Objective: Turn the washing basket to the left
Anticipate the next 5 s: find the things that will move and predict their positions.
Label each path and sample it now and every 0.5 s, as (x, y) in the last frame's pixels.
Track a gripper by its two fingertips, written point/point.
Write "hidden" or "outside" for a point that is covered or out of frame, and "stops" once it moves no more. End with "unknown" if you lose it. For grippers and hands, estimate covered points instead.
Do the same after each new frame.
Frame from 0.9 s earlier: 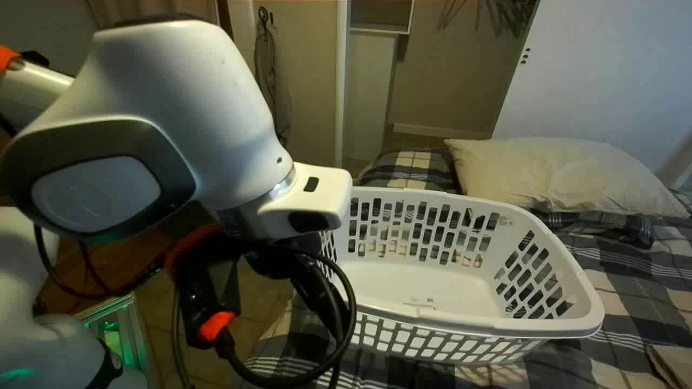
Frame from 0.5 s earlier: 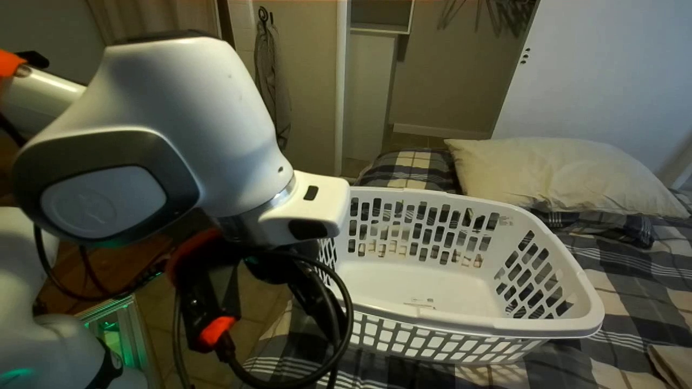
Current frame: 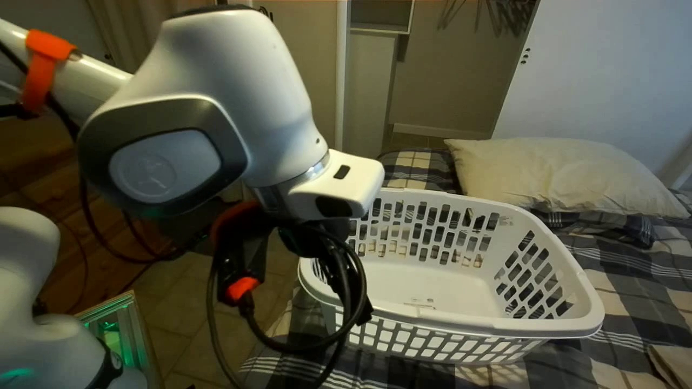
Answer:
white plastic laundry basket: (441, 280) (441, 280) (442, 281) (442, 281) (442, 282) (437, 279) (431, 277) (425, 274) (417, 274) (410, 274) (409, 277)
gripper: (364, 320)/(340, 277) (396, 315)/(385, 275) (431, 334)/(418, 291) (443, 335)/(432, 298) (447, 335)/(443, 320) (461, 322)/(455, 311) (466, 313)/(457, 303) (466, 313)/(457, 303) (478, 303)/(468, 294) (497, 280)/(484, 275) (512, 277)/(499, 274)

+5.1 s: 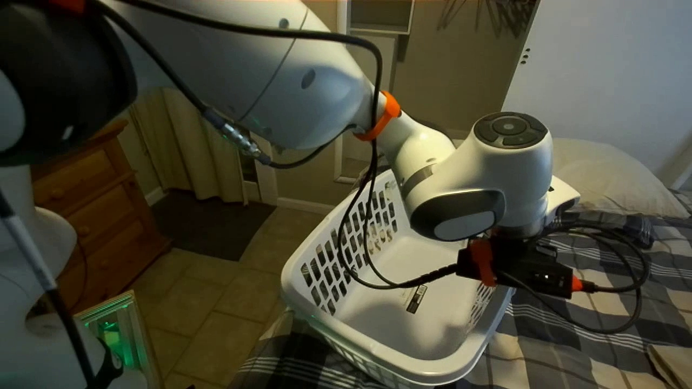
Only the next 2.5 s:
white plastic laundry basket: (409, 278) (413, 280) (429, 284) stops
gripper: (516, 276)/(503, 274) (522, 268)/(509, 267) (542, 261)/(513, 260) (563, 234)/(508, 234) (537, 230)/(480, 224) (474, 216)/(425, 205)

